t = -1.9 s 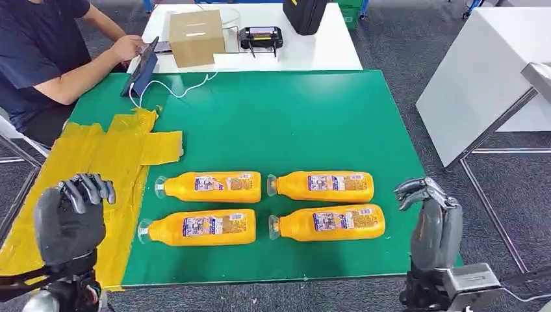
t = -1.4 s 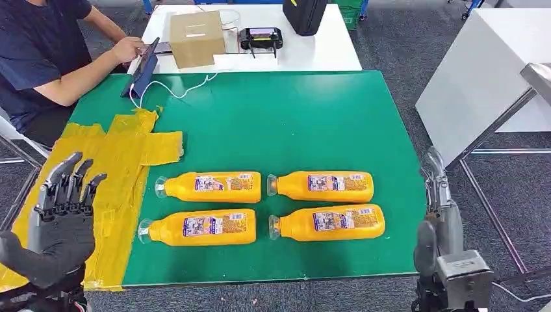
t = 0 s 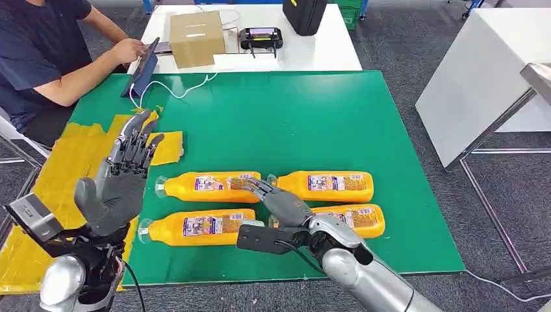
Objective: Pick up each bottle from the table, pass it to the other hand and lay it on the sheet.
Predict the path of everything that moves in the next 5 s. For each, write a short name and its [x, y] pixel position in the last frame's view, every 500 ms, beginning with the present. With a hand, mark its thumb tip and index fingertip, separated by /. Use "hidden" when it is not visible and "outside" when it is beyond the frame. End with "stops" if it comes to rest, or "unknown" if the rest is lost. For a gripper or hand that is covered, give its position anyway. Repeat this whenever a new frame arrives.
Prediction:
orange juice bottle: [201, 228] [201, 228] [201, 227] [201, 226] [201, 228] [219, 214] [233, 208] [242, 213] [247, 215] [244, 213] [242, 207]
orange juice bottle: [329, 222] [329, 222] [329, 222] [329, 222] [329, 222] [336, 223] [340, 223] [340, 223] [340, 223] [342, 219] [345, 214]
orange juice bottle: [211, 186] [211, 186] [211, 186] [211, 186] [211, 186] [220, 174] [223, 169] [221, 173] [222, 172] [223, 170] [226, 168]
left robot hand: [84, 182]/[146, 112] [98, 172]/[163, 108] [107, 165]/[174, 105] [113, 158]/[182, 102] [118, 151]/[182, 97] [49, 157]/[92, 104] [4, 164]/[26, 115] [29, 166]/[25, 129] [87, 163]/[55, 134] [111, 164]/[63, 132] [117, 160]/[71, 127]
right robot hand: [257, 226]/[244, 184] [234, 228]/[226, 195] [227, 234]/[216, 203] [231, 245]/[216, 211] [230, 247]/[215, 214] [245, 234]/[241, 199] [249, 221]/[254, 179] [246, 216]/[254, 163] [261, 224]/[265, 175] [271, 232]/[269, 192] [264, 234]/[265, 197]

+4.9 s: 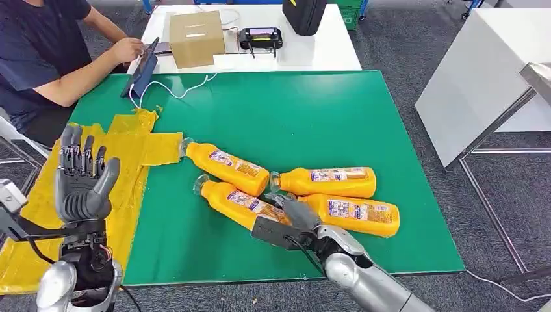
orange juice bottle: [244, 207] [233, 214] [216, 236] [210, 242] [223, 213] [228, 196] [214, 203] [174, 217] [138, 219] [144, 218] [143, 210]
orange juice bottle: [345, 214] [345, 214] [344, 214] [347, 215] [357, 215] stops
orange juice bottle: [226, 167] [225, 169] [223, 171] [223, 172] [223, 172] [223, 172] [223, 172] [223, 172] [219, 178] [217, 183] [217, 183]
left robot hand: [115, 160]/[68, 128] [128, 154]/[84, 121] [146, 142]/[106, 106] [144, 137]/[101, 103] [97, 139]/[46, 116] [55, 164]/[29, 147] [142, 222]/[140, 162] [161, 247]/[158, 164] [162, 253]/[172, 160] [169, 251]/[168, 192] [166, 236]/[148, 195]
right robot hand: [265, 234]/[267, 196] [259, 239]/[256, 203] [257, 257]/[244, 217] [255, 252]/[246, 215] [265, 245]/[263, 205] [259, 252]/[273, 205] [253, 257]/[266, 204] [232, 268]/[236, 209] [201, 275]/[203, 213] [206, 275]/[208, 210] [251, 258]/[252, 184]
human hand on the left: [139, 43]/[146, 48] [138, 42]/[146, 48] [138, 43]/[146, 48] [138, 44]/[146, 49] [138, 43]/[146, 48] [138, 42]/[146, 47] [139, 50]/[148, 56] [143, 89]/[158, 97] [176, 151]/[183, 164] [165, 117]/[172, 124] [129, 32]/[133, 24]

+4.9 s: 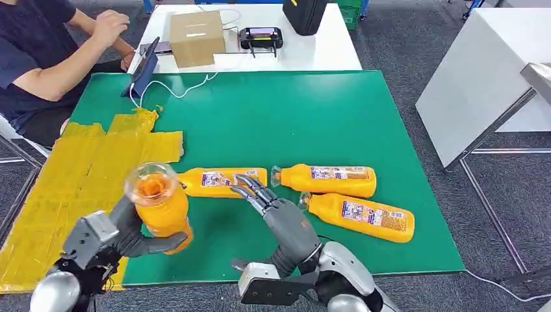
orange juice bottle: [161, 208] [73, 217] [85, 241] [115, 238] [148, 227] [146, 215] [145, 215] [38, 198] [67, 109] [110, 92] [110, 92]
left robot hand: [185, 236]/[159, 195] [90, 234]/[102, 195] [97, 256]/[109, 218] [116, 259]/[129, 215] [143, 254]/[145, 203] [138, 244]/[142, 197] [114, 233]/[135, 178] [116, 228]/[137, 170] [113, 221]/[136, 160] [115, 212]/[138, 150] [119, 209]/[142, 147]
right robot hand: [234, 263]/[232, 187] [319, 239]/[332, 170] [350, 266]/[351, 200] [356, 265]/[356, 203] [355, 252]/[359, 198] [367, 259]/[380, 210] [377, 253]/[399, 207] [373, 243]/[399, 202] [377, 241]/[403, 206] [374, 239]/[398, 205] [367, 236]/[387, 203]
human hand on the left: [126, 28]/[129, 19] [140, 45]/[151, 45] [141, 44]/[152, 43] [135, 44]/[145, 43] [119, 44]/[126, 42] [64, 94]/[74, 104] [108, 190]/[110, 207] [24, 168]/[21, 194] [72, 122]/[89, 139] [104, 96]/[118, 104] [90, 50]/[96, 43]

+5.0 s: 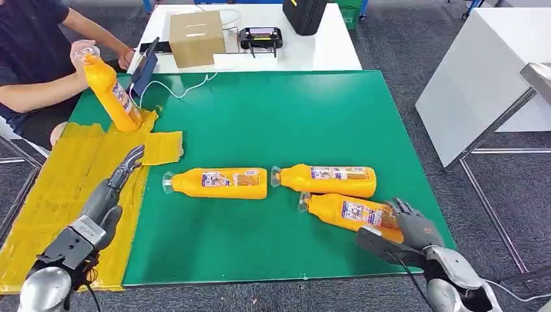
orange juice bottle: [359, 216] [353, 217] [351, 228] [360, 249] [348, 231] [331, 203] [314, 183] [279, 195] [261, 197] [242, 217] [223, 237]
left robot hand: [119, 209]/[142, 147] [124, 201]/[152, 139] [129, 181]/[160, 122] [142, 176]/[175, 118] [132, 191]/[166, 131] [116, 210]/[151, 149] [96, 231]/[141, 159] [138, 245]/[168, 165] [179, 259]/[179, 167] [188, 262]/[192, 166] [198, 266]/[204, 164]
right robot hand: [367, 236]/[387, 203] [356, 238]/[365, 204] [362, 248]/[362, 211] [370, 270]/[370, 227] [356, 259]/[361, 213] [336, 240]/[348, 193] [318, 228]/[339, 179] [290, 240]/[304, 190] [277, 243]/[291, 191] [265, 258]/[271, 206] [254, 274]/[251, 220]
human hand on the left: [90, 50]/[96, 43] [129, 38]/[134, 36] [132, 48]/[138, 50] [147, 46]/[159, 44] [143, 44]/[154, 40] [134, 42]/[142, 38] [127, 46]/[133, 47] [121, 63]/[129, 66] stops

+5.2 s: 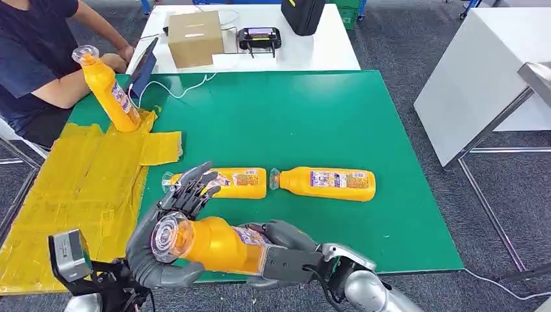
orange juice bottle: [215, 245] [212, 245] [211, 245] [211, 240] [119, 187] [110, 186] [127, 191] [132, 191] [136, 190] [89, 176] [49, 130]
left robot hand: [201, 267]/[209, 164] [205, 256]/[203, 215] [207, 252]/[200, 235] [207, 246]/[199, 231] [140, 227]/[152, 189] [140, 223]/[157, 190] [153, 220]/[171, 194] [158, 220]/[172, 183] [160, 213]/[172, 172] [161, 215]/[178, 171] [162, 212]/[184, 165]
right robot hand: [249, 280]/[243, 226] [246, 280]/[240, 225] [243, 280]/[237, 226] [252, 276]/[243, 214] [314, 239]/[314, 182] [346, 178]/[349, 133] [331, 145]/[330, 106] [328, 168]/[332, 132] [348, 197]/[358, 165] [347, 201]/[365, 168] [337, 198]/[355, 165]
human hand on the left: [120, 60]/[127, 65] [122, 59]/[130, 63] [123, 60]/[132, 63] [122, 62]/[130, 64] [121, 62]/[131, 65] [122, 61]/[131, 64] [122, 60]/[132, 63] [91, 32]/[98, 38] [108, 106]/[96, 127] [75, 144]/[55, 173] [49, 127]/[48, 150]
human hand on the right: [120, 54]/[126, 62] [122, 54]/[128, 60] [121, 53]/[128, 59] [119, 55]/[131, 57] outside outside outside [102, 60]/[112, 67] stops

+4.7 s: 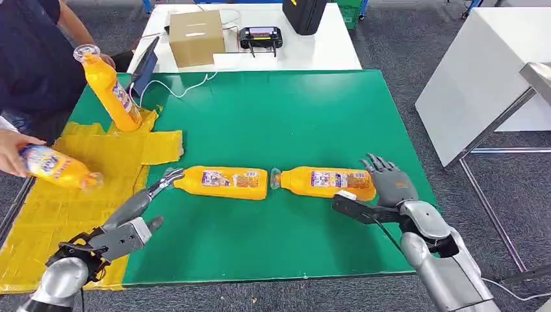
orange juice bottle: [57, 167] [45, 105] [59, 87] [82, 91] stops
orange juice bottle: [325, 184] [325, 184] [325, 185] [324, 185] [316, 178] [280, 184] [243, 191] [207, 198] [196, 214] [194, 213] [165, 191]
left robot hand: [161, 220]/[182, 173] [163, 207]/[186, 160] [165, 199]/[190, 151] [163, 193]/[192, 145] [148, 191]/[186, 147] [162, 204]/[187, 147] [176, 217]/[188, 147] [189, 230]/[189, 147] [190, 234]/[194, 150] [189, 233]/[199, 192] [168, 219]/[183, 176]
right robot hand: [341, 196]/[362, 161] [334, 199]/[350, 167] [334, 202]/[346, 172] [335, 205]/[346, 175] [331, 203]/[341, 177] [304, 214]/[307, 179] [278, 226]/[274, 181] [251, 237]/[240, 184] [245, 244]/[229, 192] [241, 248]/[224, 195] [260, 243]/[256, 189]
human hand on the left: [45, 143]/[26, 172] [51, 116]/[63, 134] [60, 102]/[75, 114] [69, 98]/[76, 107] [76, 105]/[84, 110] stops

